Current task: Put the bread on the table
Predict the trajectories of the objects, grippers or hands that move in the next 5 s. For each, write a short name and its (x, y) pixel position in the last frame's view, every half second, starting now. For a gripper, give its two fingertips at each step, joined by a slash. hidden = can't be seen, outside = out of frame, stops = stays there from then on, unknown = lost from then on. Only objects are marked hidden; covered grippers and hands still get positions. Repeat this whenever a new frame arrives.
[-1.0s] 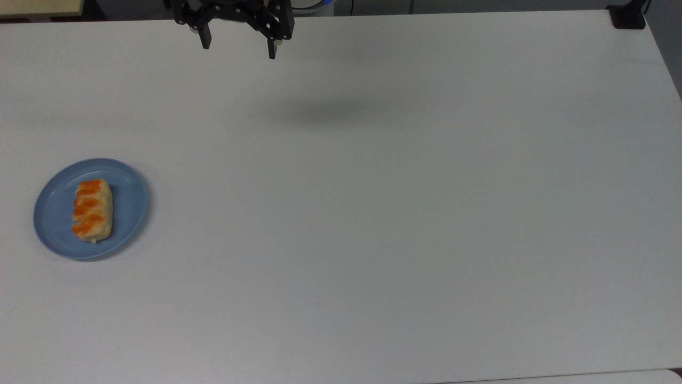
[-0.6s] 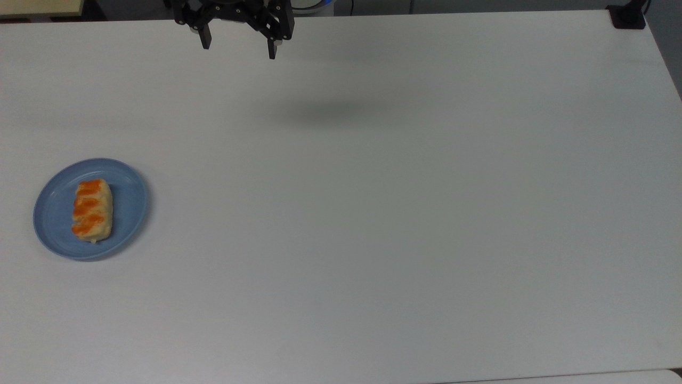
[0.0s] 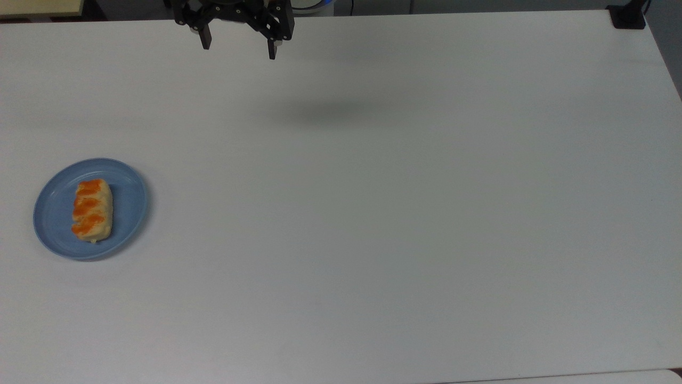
golden bread roll: (93, 211) (93, 211) (93, 211) (93, 211) (93, 211) (93, 211) (93, 211) (92, 211) (88, 213) (109, 212) (212, 224)
gripper: (209, 45)/(269, 54) (209, 45)/(270, 54) (210, 46)/(270, 55) (209, 48)/(268, 57) (159, 64)/(219, 71) (77, 119)/(133, 128) (72, 180)/(123, 189) (69, 202)/(117, 210) (81, 212)/(101, 215) (96, 207)/(116, 210) (204, 223)/(224, 224)

